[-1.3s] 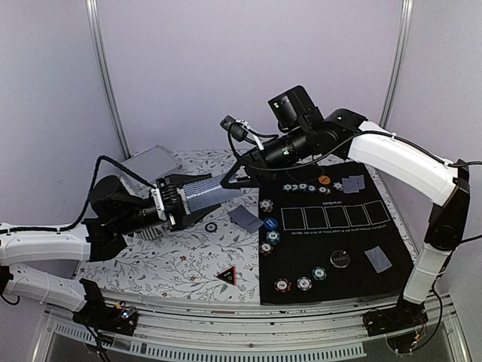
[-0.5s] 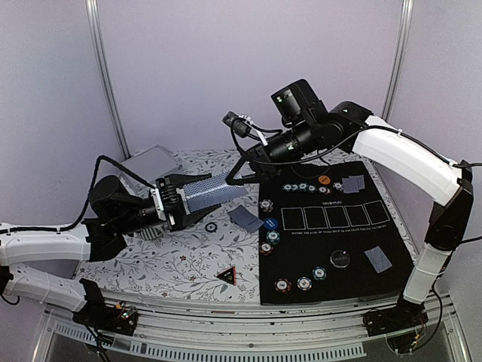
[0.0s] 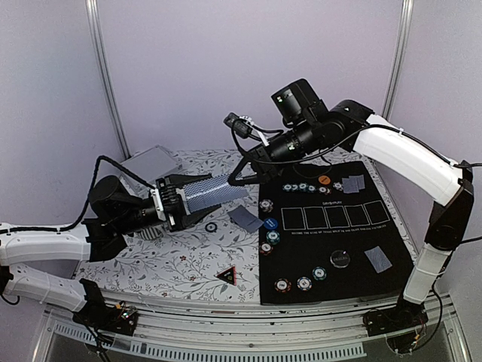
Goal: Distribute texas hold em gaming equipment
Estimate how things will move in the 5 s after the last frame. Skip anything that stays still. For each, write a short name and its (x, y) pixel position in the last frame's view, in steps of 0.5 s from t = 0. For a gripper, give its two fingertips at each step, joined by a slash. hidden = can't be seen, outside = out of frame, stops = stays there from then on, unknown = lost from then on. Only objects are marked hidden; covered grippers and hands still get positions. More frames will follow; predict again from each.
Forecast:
blue-backed playing card: (224, 188) (268, 189) (312, 190) (355, 192) (373, 237) (372, 255) (370, 258) stops
robot's right gripper: (230, 182)/(232, 181) (235, 180)/(236, 180) (264, 158)/(264, 158) (364, 188)/(364, 188) (379, 245)/(380, 245) (383, 251)/(384, 252) (393, 229)/(407, 243) (337, 154)/(352, 168) (229, 177)/(238, 174) (212, 187)/(225, 179) (217, 191)/(234, 179)

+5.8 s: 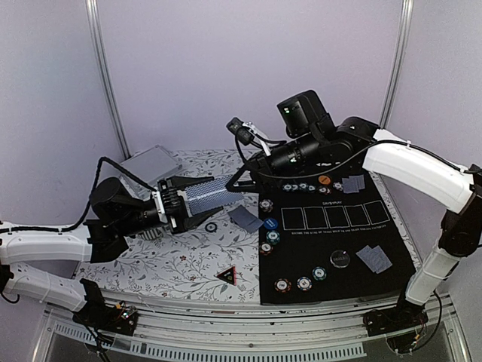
three of spades card: (220, 192) (223, 190) (231, 182) (248, 154) hidden hidden hidden (292, 216) stops
robot's right gripper: (228, 188)/(231, 184) (233, 185)/(234, 184) (243, 173)/(244, 172) (258, 142)/(258, 142) (288, 143)/(289, 143) (290, 186)/(290, 185) (291, 222)/(291, 221) (289, 227)/(289, 226) (290, 226)/(290, 225) (293, 231)/(292, 218) (265, 187)/(279, 151)

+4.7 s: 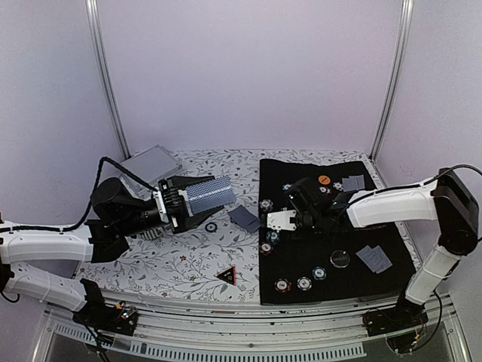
clubs playing card: (209, 195) (210, 195) (210, 195) (212, 196) (217, 196) (224, 194) (227, 193) hidden hidden hidden hidden
robot's right gripper: (290, 231)/(290, 209) (249, 160)/(259, 131) (216, 186)/(226, 171) (212, 194)/(227, 179) (223, 191)/(237, 176) (230, 186)/(232, 182) (245, 179)/(245, 179) (305, 135)/(306, 135) (320, 199)/(320, 199) (318, 191)/(318, 190) (312, 221)/(313, 220)

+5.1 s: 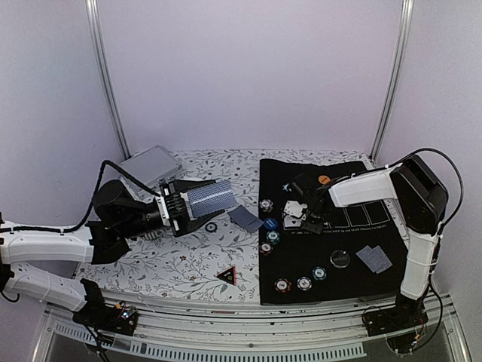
red-suit playing card: (211, 198) (211, 198) (211, 198) (211, 198) (211, 198) (211, 198) (211, 198) (212, 200) (220, 199) (229, 196) (237, 194)
robot's right gripper: (313, 222)/(313, 221) (313, 224)/(314, 223) (313, 223)/(313, 223) (311, 225)/(313, 216) (308, 233)/(315, 209) (268, 143)/(286, 120) (223, 197)/(230, 179) (212, 198)/(222, 185) (222, 197)/(236, 184) (229, 197)/(232, 192) (240, 191)/(241, 189)

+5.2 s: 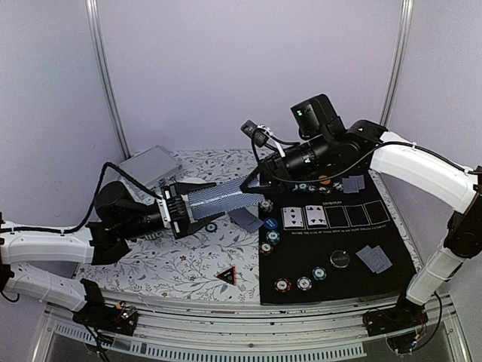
red-suit playing card: (240, 192) (245, 189) (258, 168) hidden hidden hidden hidden hidden hidden hidden (337, 216)
robot's right gripper: (242, 189)/(243, 188) (248, 186)/(249, 185) (256, 172)/(256, 172) (334, 147)/(335, 146) (341, 189)/(342, 188) (341, 216)/(341, 216) (336, 221)/(336, 221) (336, 218)/(336, 217) (335, 220)/(337, 211) (334, 227)/(336, 215) (317, 171)/(336, 146)

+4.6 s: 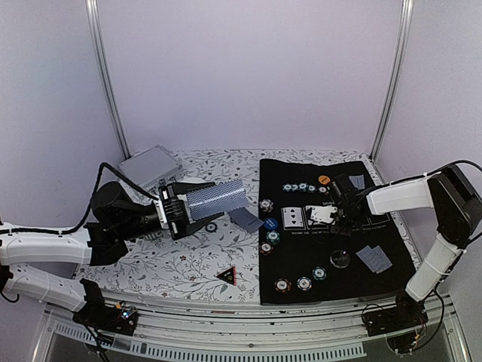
blue-backed playing card: (223, 196) (223, 196) (223, 197) (226, 197) (232, 196) (238, 193) (266, 163) (334, 174) (364, 200) (359, 211) (357, 214)
robot's right gripper: (335, 228)/(337, 216) (307, 135)/(328, 113) (224, 189)/(233, 174) (224, 194)/(231, 184) (232, 191)/(235, 185) (239, 188)/(239, 187) (258, 169)/(259, 168) (354, 155)/(355, 155) (372, 199)/(372, 200) (364, 209)/(364, 210) (363, 215)/(363, 216)

